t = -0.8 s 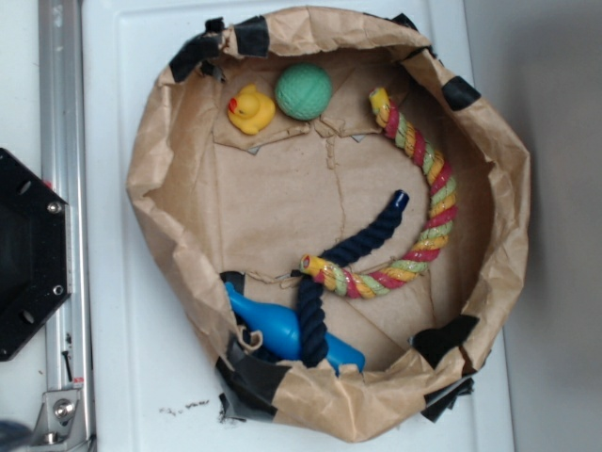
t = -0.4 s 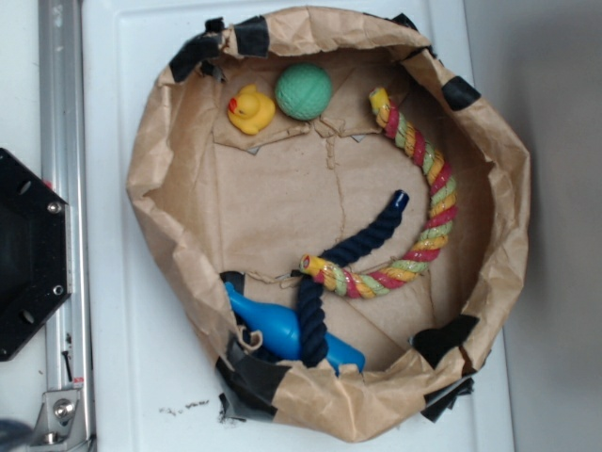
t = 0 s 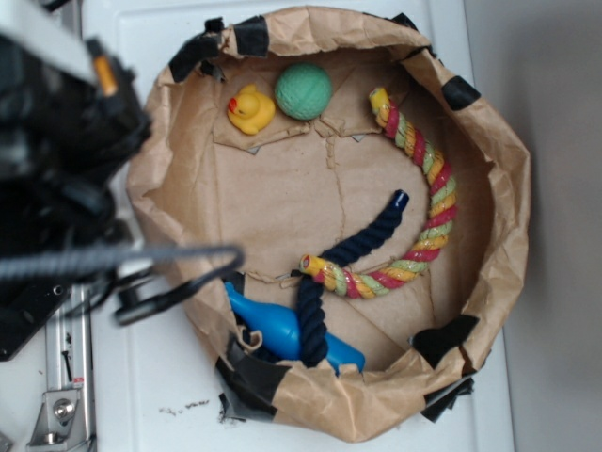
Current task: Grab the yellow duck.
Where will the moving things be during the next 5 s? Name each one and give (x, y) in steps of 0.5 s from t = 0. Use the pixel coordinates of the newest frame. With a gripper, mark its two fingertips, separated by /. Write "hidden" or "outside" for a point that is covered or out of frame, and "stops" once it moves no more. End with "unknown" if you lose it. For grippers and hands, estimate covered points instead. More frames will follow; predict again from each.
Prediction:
green ball: (303, 91) (303, 91) hidden (303, 91) (303, 91) (304, 90) (304, 89) (303, 88) (300, 80) stops
brown paper bag: (328, 222) (328, 222) (328, 222) (328, 220) (328, 218) (329, 216) (329, 214) (330, 212) (334, 206) stops
robot's right gripper: (105, 133)/(142, 254) (251, 140)/(278, 238) (300, 146)/(291, 235) (280, 135)/(279, 220) (281, 135)/(279, 219) (278, 119)/(278, 203) (284, 117)/(282, 199) (268, 104)/(268, 183) (240, 50)/(249, 127) (231, 44)/(239, 106) (231, 58)/(236, 89)

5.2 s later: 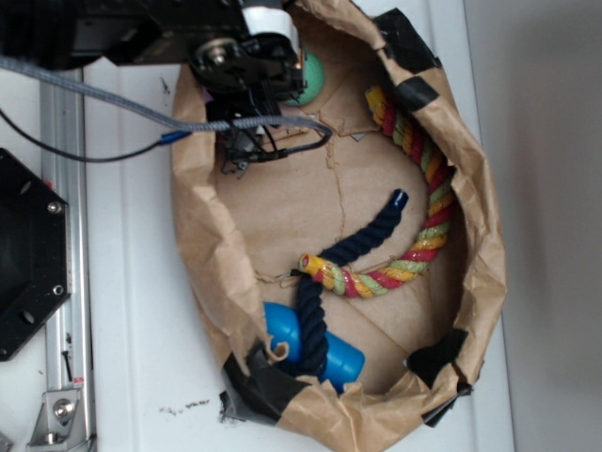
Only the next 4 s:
yellow rubber duck: hidden hidden hidden hidden (255, 109) (259, 111) (263, 111) (266, 118) (268, 137)
green ball: (297, 78) (303, 86) (306, 91) (305, 90) (305, 89) (307, 86) (309, 84) stops
brown paper bag: (336, 207) (332, 215) (330, 219) (333, 219) (333, 216) (334, 209) (336, 205) (334, 209) (330, 216)
robot's right gripper: (236, 64)/(240, 89) (250, 79)/(253, 100) (241, 122)/(242, 144) (229, 103)/(230, 126) (238, 70)/(240, 118) (260, 59)/(253, 135) (264, 55)/(257, 120) (263, 54)/(258, 104) (280, 99)/(279, 155)

